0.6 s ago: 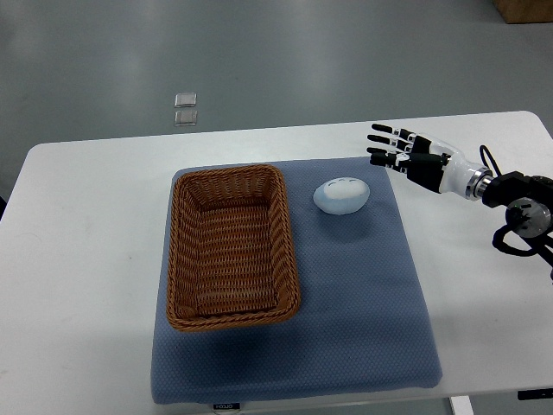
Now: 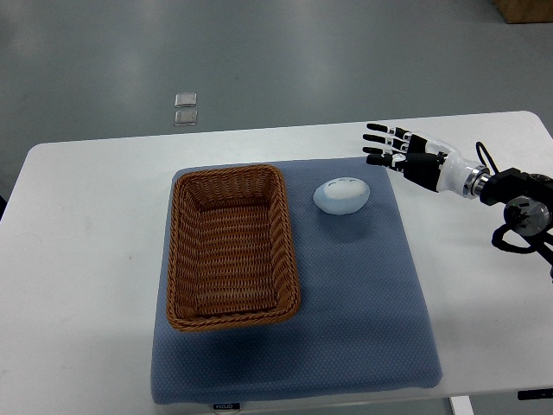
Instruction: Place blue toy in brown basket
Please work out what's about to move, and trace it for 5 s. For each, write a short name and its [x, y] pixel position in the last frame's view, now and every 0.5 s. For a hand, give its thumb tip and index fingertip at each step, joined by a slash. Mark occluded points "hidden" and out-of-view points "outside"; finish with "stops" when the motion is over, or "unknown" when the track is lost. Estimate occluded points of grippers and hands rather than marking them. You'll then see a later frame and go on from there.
blue plush toy: [341, 195] [341, 195] [341, 195] [341, 196] [342, 198] [320, 181] [273, 186] [196, 235] [207, 261] [214, 285] [218, 290]
five-fingered robot hand: [368, 160]/[367, 126] [361, 178]/[351, 140] [354, 196]/[335, 153] [347, 210]/[323, 165] [339, 208]/[330, 169] [316, 189]/[305, 156] [270, 194]/[255, 162] [194, 242]/[180, 203] [214, 254]/[190, 209] [255, 220]/[230, 164] [320, 161]/[321, 120]

